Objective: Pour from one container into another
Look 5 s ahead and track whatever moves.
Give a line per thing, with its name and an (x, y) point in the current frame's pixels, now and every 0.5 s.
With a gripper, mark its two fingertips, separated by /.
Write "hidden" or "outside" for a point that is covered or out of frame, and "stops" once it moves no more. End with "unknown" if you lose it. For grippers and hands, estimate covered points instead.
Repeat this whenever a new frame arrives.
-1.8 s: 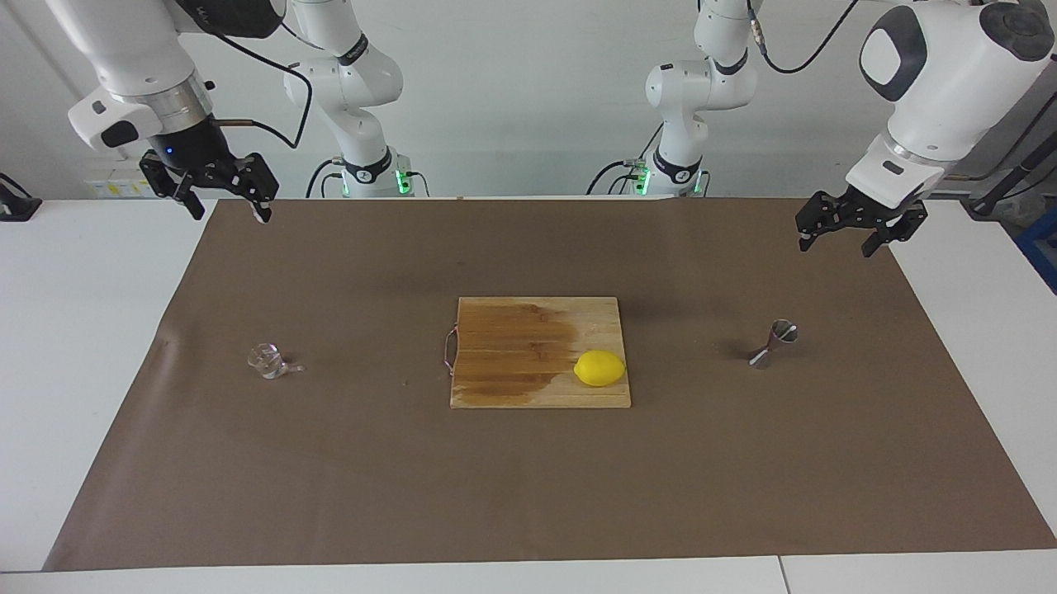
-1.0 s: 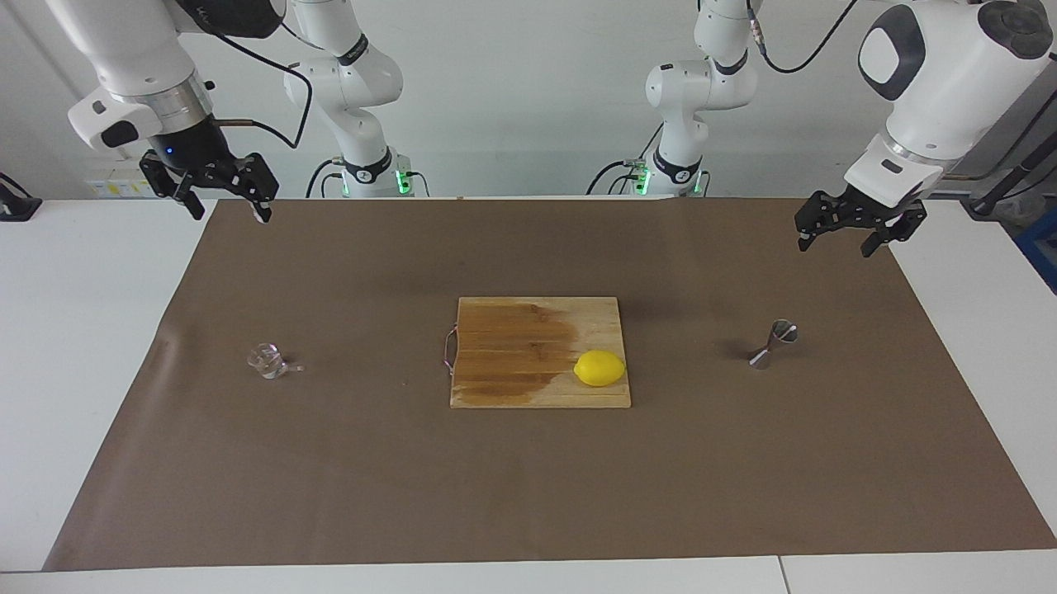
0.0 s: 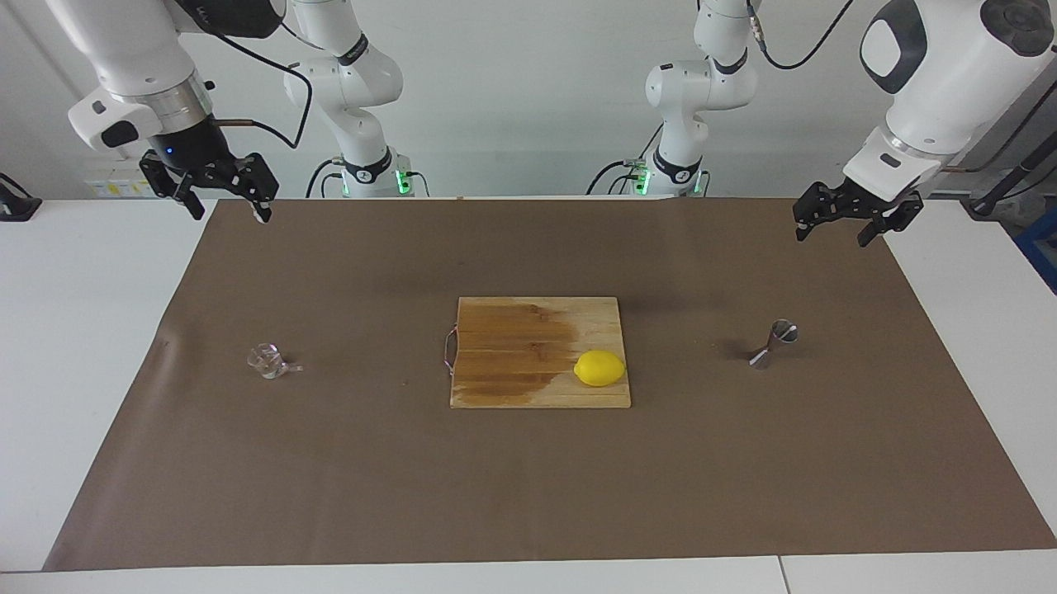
robot's left gripper: (811, 235)/(868, 239) (804, 221)/(842, 220) (795, 216)/(801, 193) (792, 237)/(789, 201) (795, 261)/(787, 221) (815, 301)/(802, 256) (814, 314)/(801, 269) (807, 336)/(792, 291) (812, 348)/(795, 305) (812, 352)/(794, 310) (805, 354)/(789, 312)

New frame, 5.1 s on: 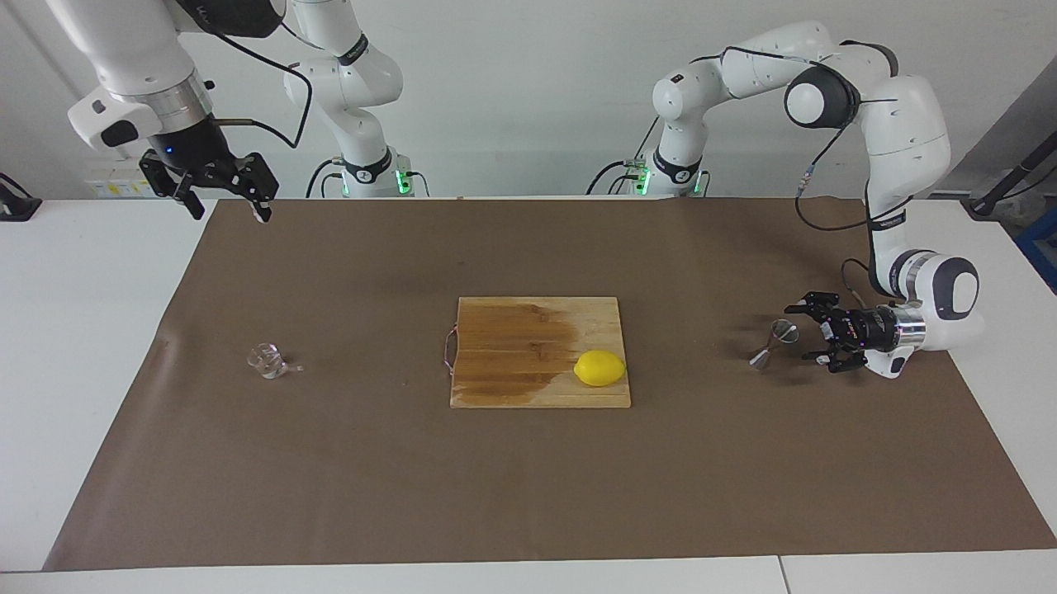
metal jigger: (773, 343) (773, 343) (773, 343) (773, 343) (773, 343) (773, 343) (773, 343) (773, 345) (760, 346) (738, 345) (703, 338)
robot's left gripper: (803, 355)/(787, 312) (795, 355)/(780, 313) (790, 355)/(775, 313) (786, 354)/(773, 312) (784, 353)/(772, 312) (780, 348)/(770, 316) (776, 343)/(769, 321) (777, 343)/(770, 321) (767, 344)/(761, 322) (737, 341)/(734, 318) (681, 332)/(683, 310)

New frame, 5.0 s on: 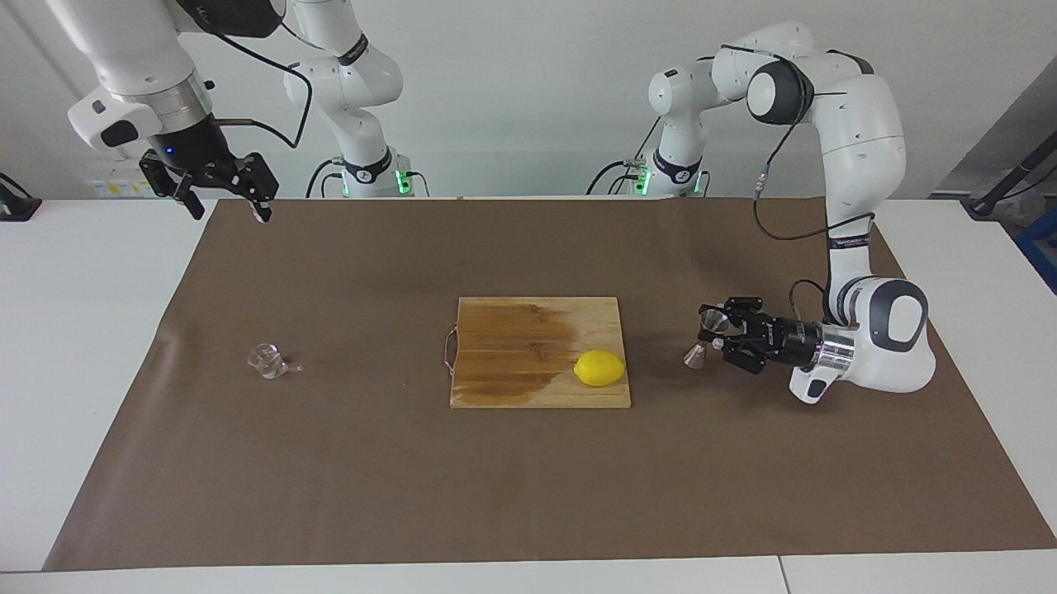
metal jigger: (705, 338) (631, 335) (593, 328) (568, 327) (537, 325) (522, 326) (512, 328) (498, 328) (491, 329) stops
robot's left gripper: (683, 332)/(684, 310) (624, 327)/(628, 305) (579, 320)/(584, 297) (548, 322)/(553, 299) (519, 319)/(525, 297) (510, 321)/(516, 300) (496, 321)/(503, 301) (482, 322)/(488, 301) (477, 323)/(483, 302) (470, 325)/(476, 305) (465, 325)/(471, 305)

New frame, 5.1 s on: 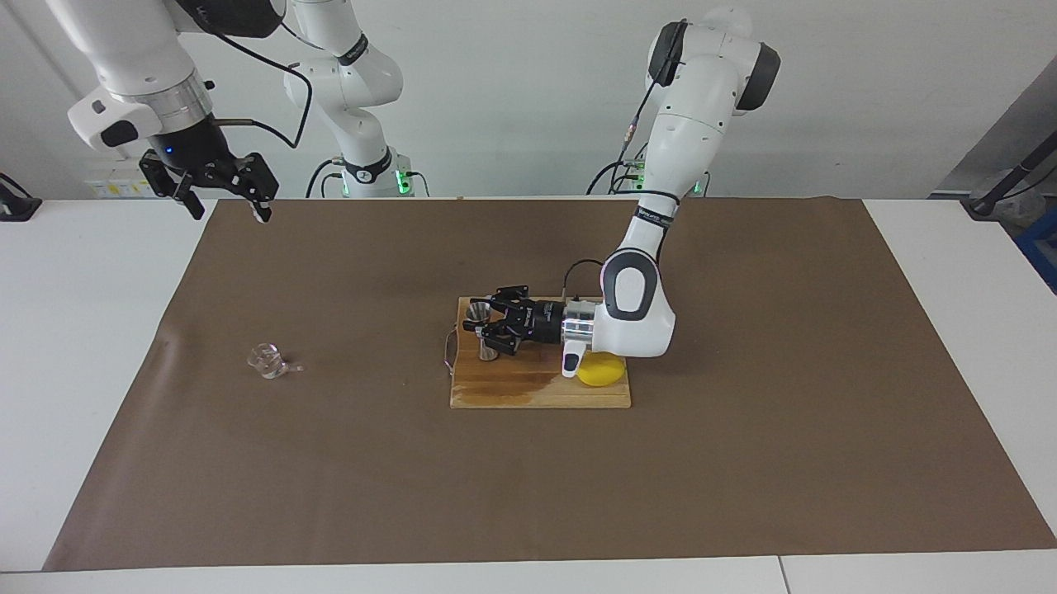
robot's left gripper: (465, 325)/(471, 305) (464, 326)/(471, 305) (468, 336)/(478, 301) (469, 340)/(479, 300) (475, 347)/(482, 303) (539, 352)/(538, 302) (643, 355)/(640, 309) (724, 341)/(736, 308) (781, 324)/(819, 309) (814, 303)/(868, 302) (804, 280)/(863, 285)
robot's right gripper: (202, 214)/(264, 217) (202, 214)/(264, 217) (202, 214)/(264, 217) (202, 214)/(264, 217) (202, 214)/(264, 217) (202, 214)/(264, 217) (198, 213)/(263, 212) (170, 259)/(231, 235) (185, 321)/(229, 280) (210, 357)/(240, 314) (238, 372)/(258, 329)

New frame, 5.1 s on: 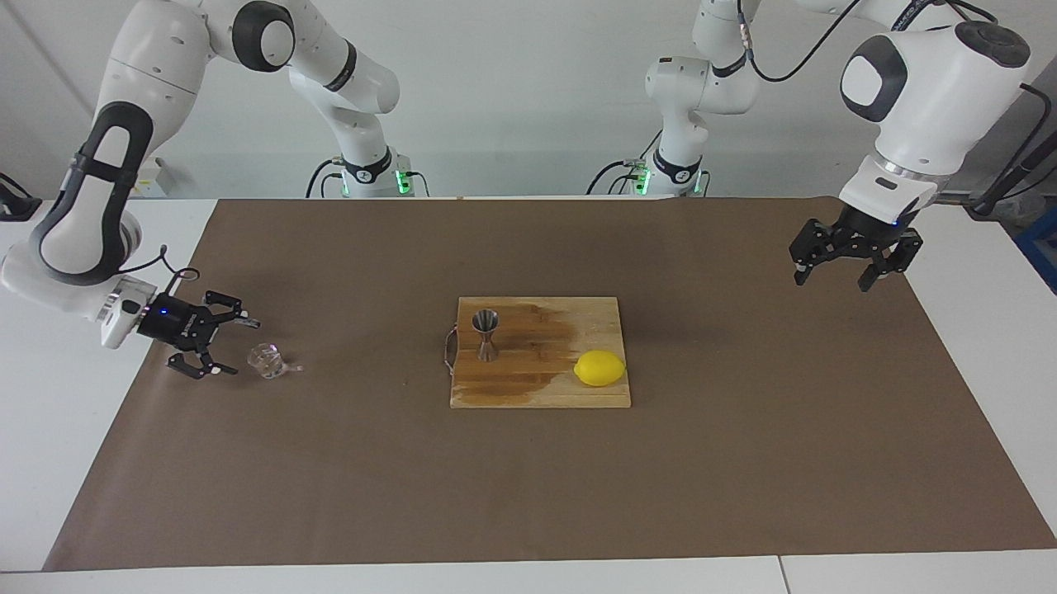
small clear glass: (266, 360) (266, 360) (266, 360) (265, 361) (269, 365) (280, 365) (338, 338) (405, 305) (435, 287) (452, 282) (463, 280)
robot's left gripper: (804, 278)/(864, 284) (788, 271)/(846, 276) (790, 264)/(845, 264) (783, 257)/(837, 256) (784, 258)/(839, 256) (799, 258)/(853, 256) (797, 256)/(850, 253) (793, 249)/(846, 247) stops
robot's right gripper: (239, 373)/(260, 330) (252, 387)/(273, 344) (256, 388)/(276, 347) (263, 384)/(277, 354) (271, 384)/(281, 362) (293, 374)/(304, 349) (357, 346)/(367, 320) (407, 326)/(416, 301) (437, 309)/(446, 285) (449, 303)/(458, 280) (459, 297)/(470, 275)

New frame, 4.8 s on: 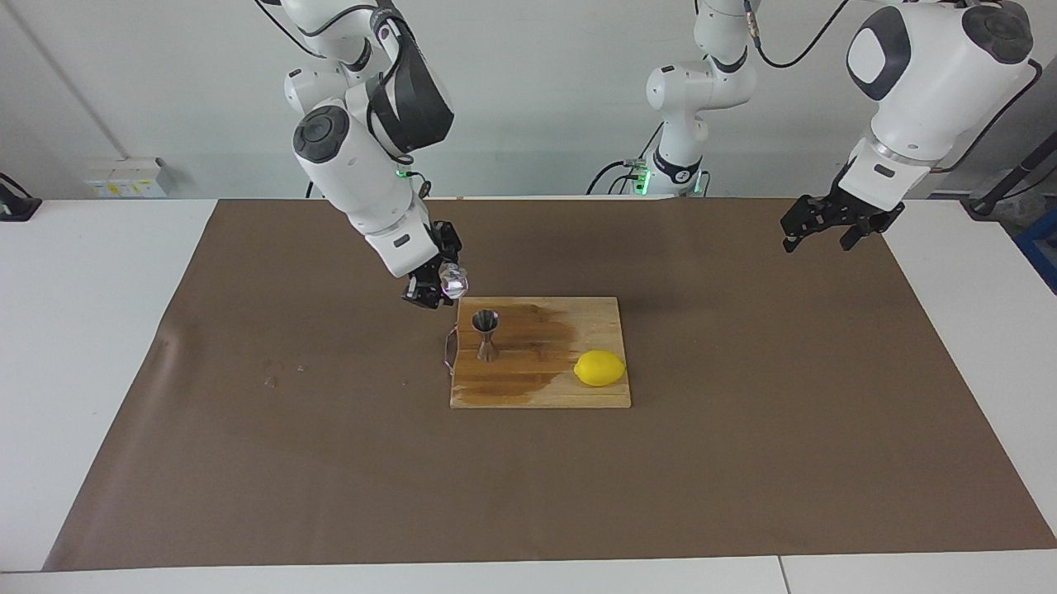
small clear glass: (454, 280) (472, 279) (475, 287) (477, 299) (473, 303) (477, 305) (481, 308) stops
robot's right gripper: (456, 299)/(466, 276) (463, 298)/(474, 277) (464, 307)/(476, 286) (464, 317)/(478, 296) (457, 321)/(471, 301) (465, 320)/(479, 300) stops

